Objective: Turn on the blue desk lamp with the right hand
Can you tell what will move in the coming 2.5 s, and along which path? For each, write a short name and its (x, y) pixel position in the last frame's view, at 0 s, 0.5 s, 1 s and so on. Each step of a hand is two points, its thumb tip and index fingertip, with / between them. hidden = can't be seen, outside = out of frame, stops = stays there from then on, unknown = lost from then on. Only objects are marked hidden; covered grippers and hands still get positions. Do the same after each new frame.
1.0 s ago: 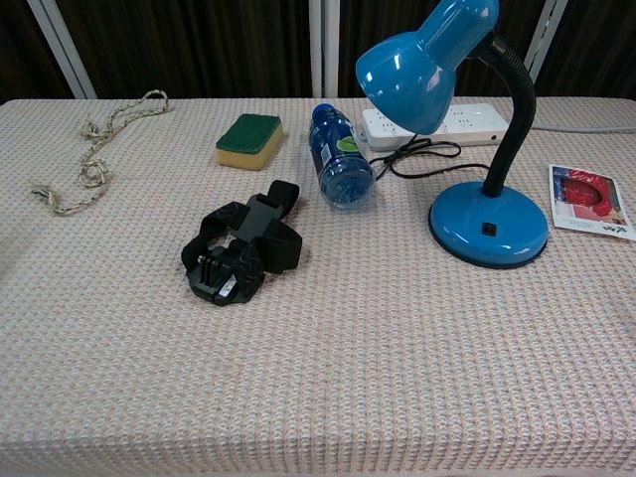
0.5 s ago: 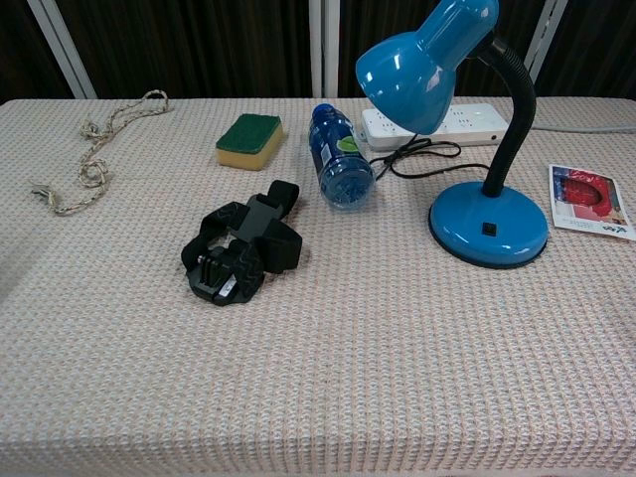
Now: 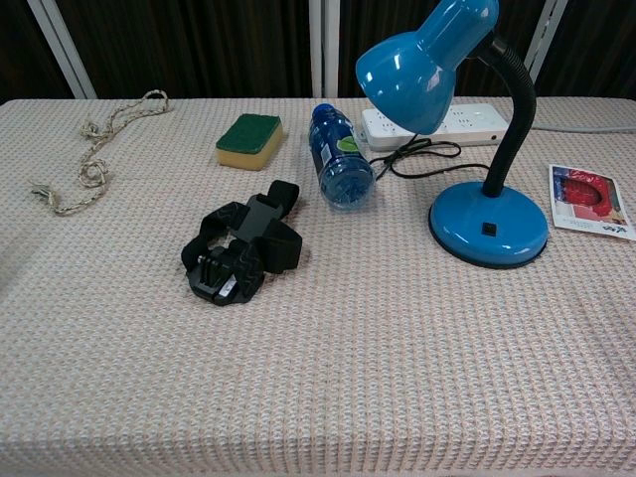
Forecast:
right robot hand: outside (634, 273)/(605, 180) (574, 297)/(522, 210) (545, 310)/(487, 227) (545, 311)/(487, 225) (547, 303)/(491, 219)

